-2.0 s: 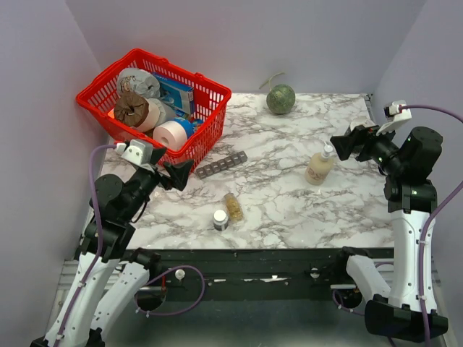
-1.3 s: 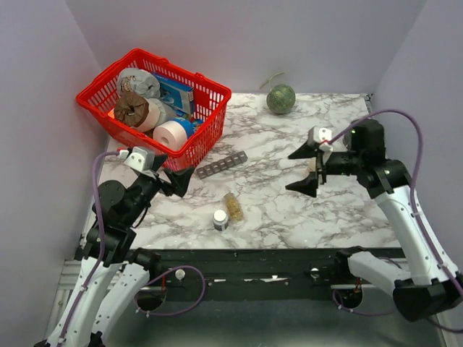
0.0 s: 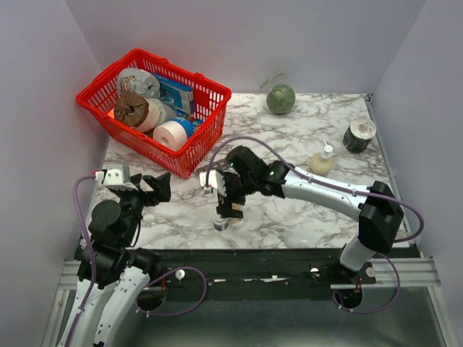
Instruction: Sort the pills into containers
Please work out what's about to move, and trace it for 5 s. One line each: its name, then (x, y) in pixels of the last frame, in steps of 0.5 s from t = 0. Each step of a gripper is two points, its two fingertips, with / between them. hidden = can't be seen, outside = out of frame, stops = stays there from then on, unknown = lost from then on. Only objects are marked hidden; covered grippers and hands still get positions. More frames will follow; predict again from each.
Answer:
grey weekly pill organizer: (221, 165) (221, 165) (221, 165) (221, 165) (228, 167) (254, 180) (261, 182) stops
robot's left gripper: (144, 173)/(169, 172) (144, 173)/(169, 173) (145, 173)/(170, 174) (146, 173)/(171, 174) (147, 173)/(173, 175) (178, 174)/(199, 184) (204, 178)/(219, 188) (225, 175)/(239, 190) (243, 170)/(246, 191) (250, 176)/(249, 196) (252, 172)/(251, 191)
robot's right gripper: (222, 214)/(219, 189) (242, 173)/(237, 149) (237, 168)/(230, 148) (237, 167)/(232, 151) (243, 169)/(240, 159) (270, 185)/(270, 175) (276, 193)/(279, 177) (281, 187)/(285, 171) (283, 179)/(288, 164) stops

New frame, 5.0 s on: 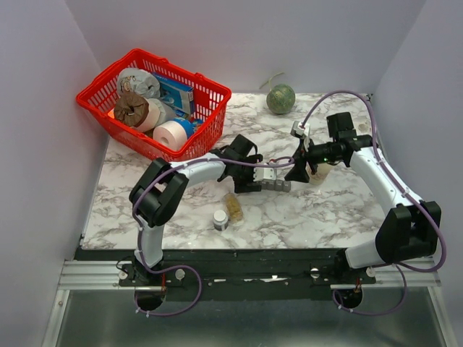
robot's left gripper: (252, 172)/(251, 191) (252, 176)/(251, 191) (253, 180)/(252, 188) (250, 175)/(251, 183) (243, 179)/(244, 188) (241, 181)/(242, 190) stops
robot's right gripper: (285, 178)/(289, 162) (286, 178)/(290, 163) (287, 178)/(291, 162) (288, 184)/(291, 167) (281, 189)/(281, 169) (279, 190)/(278, 170) (277, 185)/(276, 173) (275, 186)/(275, 175) (277, 185)/(276, 174) (277, 185)/(276, 172) (276, 190)/(275, 175)

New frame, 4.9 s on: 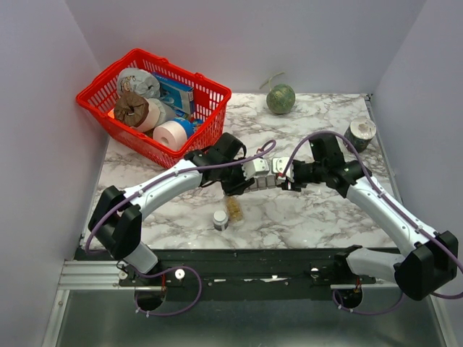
grey weekly pill organizer: (259, 184) (251, 171) (249, 161) (252, 166) (257, 174) (258, 175) (258, 175) (254, 176) (259, 186) (268, 190) (267, 191)
robot's left gripper: (240, 184)/(242, 192) (236, 176)/(240, 184) (237, 168)/(243, 174) (247, 177)/(255, 179) (248, 182)/(266, 184) (225, 160)/(247, 164) (172, 164)/(198, 171) (164, 170)/(190, 176) (172, 171)/(197, 179) (198, 178)/(217, 195) (221, 180)/(233, 192)
robot's right gripper: (276, 186)/(276, 173) (276, 204)/(274, 188) (271, 184)/(276, 168) (288, 164)/(301, 153) (288, 163)/(301, 153) (286, 162)/(299, 153) (254, 183)/(272, 176) (244, 186)/(262, 179) (256, 191)/(265, 186) (273, 201)/(278, 192) (272, 196)/(274, 185)

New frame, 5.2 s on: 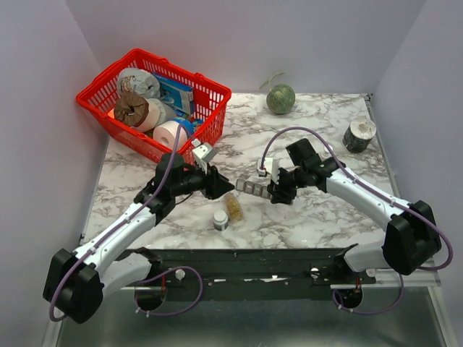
grey weekly pill organizer: (263, 191) (263, 192) (262, 194) (261, 195) (261, 195) (261, 195) (261, 195) (262, 196) (265, 198) (269, 198) (274, 199)
robot's left gripper: (231, 181)/(235, 186) (243, 185)/(244, 186) (244, 175)/(245, 175) (243, 172)/(244, 173) (232, 162)/(235, 163) (240, 179)/(241, 180) (246, 180)/(248, 181) (245, 179)/(247, 179) (244, 181)/(246, 181) (233, 166)/(242, 169) (185, 165)/(208, 175)
robot's right gripper: (271, 201)/(273, 190) (270, 203)/(271, 192) (270, 203)/(271, 192) (270, 205)/(271, 194) (271, 205)/(271, 194) (271, 206)/(271, 195) (271, 206)/(271, 195) (271, 206)/(271, 195) (272, 207)/(272, 196) (276, 206)/(278, 196) (280, 208)/(285, 193)

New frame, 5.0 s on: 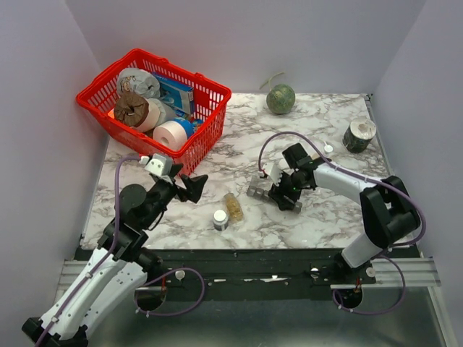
dark pill bottle with white cap: (221, 220) (221, 220) (221, 220) (221, 220) (223, 220) (237, 210) (249, 196) (249, 196) (251, 200) (245, 199) (229, 193)
robot's left gripper: (185, 165)/(208, 175) (173, 167)/(197, 178) (156, 167)/(183, 173) (151, 167)/(179, 172) (150, 167)/(177, 172) (193, 172)/(212, 191) (237, 179)/(246, 203) (247, 183)/(255, 205) (250, 191)/(253, 205) (245, 206)/(246, 220) (229, 191)/(235, 204)
robot's right gripper: (280, 208)/(285, 193) (255, 190)/(251, 165) (230, 226)/(218, 204) (222, 226)/(214, 210) (220, 221)/(216, 213) (247, 193)/(245, 183) (254, 191)/(253, 183) (251, 188)/(251, 180) (255, 194)/(253, 184) (257, 211)/(248, 185) (256, 190)/(264, 169)

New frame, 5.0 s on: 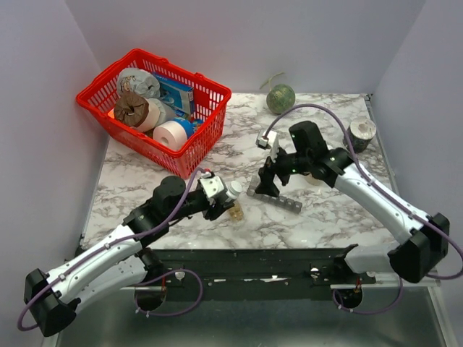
grey weekly pill organizer: (274, 199) (274, 199) (275, 198) (272, 192) (268, 187) (266, 182) stops
dark pill bottle with white cap: (229, 193) (213, 194) (210, 194) (209, 194) (208, 194) (207, 193) (199, 187) (190, 184) (197, 188) (229, 193) (237, 191)
clear vial of yellow pills: (233, 207) (233, 207) (233, 207) (233, 207) (233, 207) (233, 207) (233, 207) hidden (208, 186) hidden (208, 186)
robot's left gripper: (229, 191)/(235, 204) (212, 190)/(220, 204) (209, 191)/(217, 204) (207, 191)/(215, 204) (207, 191)/(215, 204) (206, 190)/(214, 203) (198, 183)/(208, 195) (188, 180)/(200, 191) (198, 185)/(208, 198) (227, 188)/(234, 201) (236, 189)/(242, 202)
robot's right gripper: (256, 190)/(264, 169) (271, 206)/(274, 185) (274, 204)/(274, 192) (276, 199)/(271, 189) (274, 191)/(266, 181) (260, 184)/(254, 172) (246, 227)/(244, 225) (220, 198)/(219, 194) (239, 188)/(238, 173) (255, 196)/(254, 178) (244, 195)/(244, 181)

